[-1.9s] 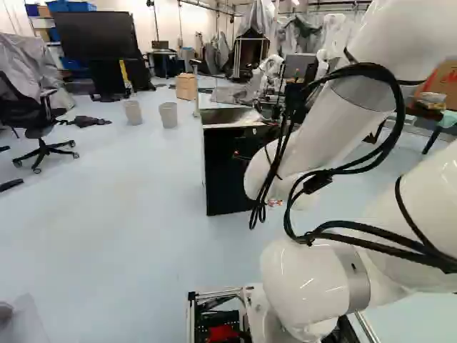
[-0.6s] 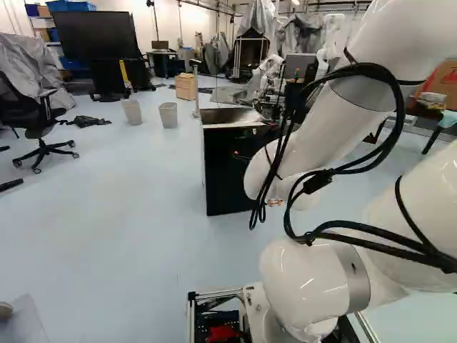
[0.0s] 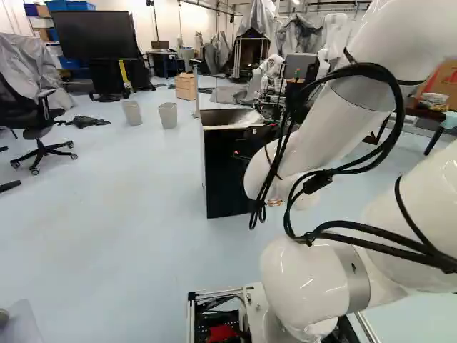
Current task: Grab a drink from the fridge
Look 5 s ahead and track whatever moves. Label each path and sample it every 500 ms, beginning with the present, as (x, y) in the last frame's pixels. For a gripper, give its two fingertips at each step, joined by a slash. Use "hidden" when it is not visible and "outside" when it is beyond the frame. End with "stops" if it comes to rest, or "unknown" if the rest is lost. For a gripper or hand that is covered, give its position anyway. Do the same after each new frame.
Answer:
black mini fridge door: (239, 172) (239, 175) (242, 178) (246, 181) (251, 182) (257, 184) (264, 185) (271, 185) (275, 186) stops
robot's right gripper: (236, 154)/(267, 153) (236, 154)/(267, 153) (236, 154)/(267, 153) (236, 154)/(267, 153) (236, 154)/(267, 153) (236, 154)/(267, 153) (236, 154)/(267, 153) (236, 154)/(267, 153) (234, 153)/(265, 152) (228, 152)/(259, 150) (225, 148)/(255, 149)

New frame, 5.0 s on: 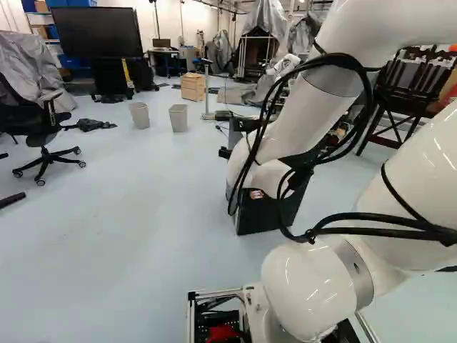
robot's right gripper: (225, 148)/(255, 149) (223, 143)/(254, 147) (222, 145)/(252, 150) (223, 150)/(252, 157) (223, 153)/(251, 161) (225, 153)/(251, 162) (229, 154)/(252, 165) (231, 150)/(253, 163) (236, 150)/(258, 163) (241, 149)/(262, 162) (244, 147)/(265, 161)

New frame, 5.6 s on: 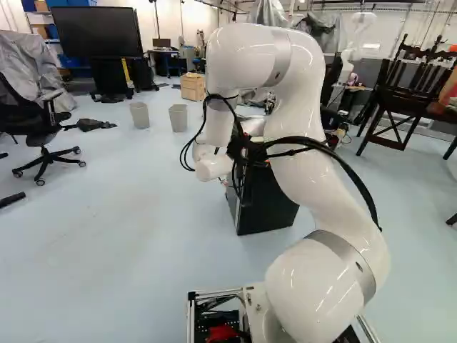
black mini fridge door: (276, 186) (276, 187) (280, 193) (285, 199) (291, 204) (298, 208) (305, 211) (313, 213) (320, 214) (325, 214) (330, 213)
robot's right gripper: (247, 147)/(268, 161) (252, 149)/(273, 163) (259, 152)/(280, 168) (269, 157)/(290, 174) (279, 164)/(302, 182) (291, 170)/(315, 190) (304, 177)/(330, 198) (318, 183)/(345, 207) (333, 188)/(360, 214) (340, 187)/(366, 214) (346, 185)/(369, 213)

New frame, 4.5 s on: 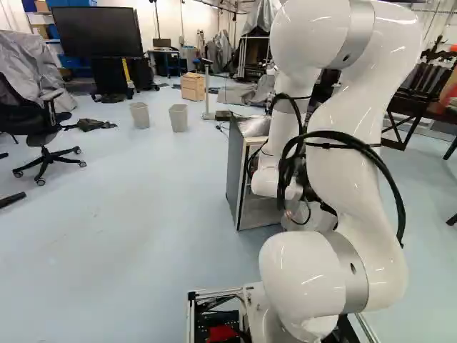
black mini fridge door: (325, 214) (330, 213) (333, 212) (337, 211) (341, 209) (344, 207) stops
robot's right gripper: (340, 187)/(366, 214) (346, 185)/(369, 213) (351, 183)/(371, 211) (356, 181)/(374, 209) (366, 179)/(381, 207) (376, 177)/(387, 205) (382, 175)/(392, 203) (375, 171)/(391, 197) (365, 168)/(388, 194) (344, 163)/(374, 184) (324, 158)/(356, 175)

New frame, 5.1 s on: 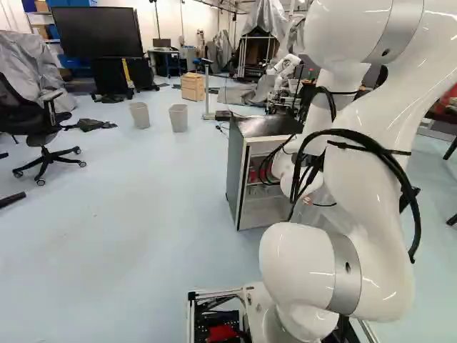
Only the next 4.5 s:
robot's right gripper: (321, 157)/(352, 172) (302, 152)/(333, 163) (284, 155)/(312, 162) (268, 160)/(294, 164) (261, 166)/(286, 168) (260, 171)/(285, 174) (259, 176)/(283, 179) (256, 178)/(280, 181) stops

